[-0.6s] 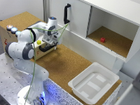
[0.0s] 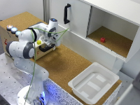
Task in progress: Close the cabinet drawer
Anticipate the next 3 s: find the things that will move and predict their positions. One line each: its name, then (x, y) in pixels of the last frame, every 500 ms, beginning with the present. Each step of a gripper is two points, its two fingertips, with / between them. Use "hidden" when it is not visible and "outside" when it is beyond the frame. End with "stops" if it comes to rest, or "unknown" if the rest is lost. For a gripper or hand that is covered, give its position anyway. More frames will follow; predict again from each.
wooden drawer with black handle: (42, 47) (42, 47) (42, 47) (42, 47) (40, 46) (38, 44) (35, 42)
gripper: (55, 46)/(50, 42) (56, 47)/(51, 43) (55, 47)/(51, 44) (54, 46)/(52, 45) (52, 44)/(50, 43) (48, 42)/(46, 41) (45, 40)/(43, 39)

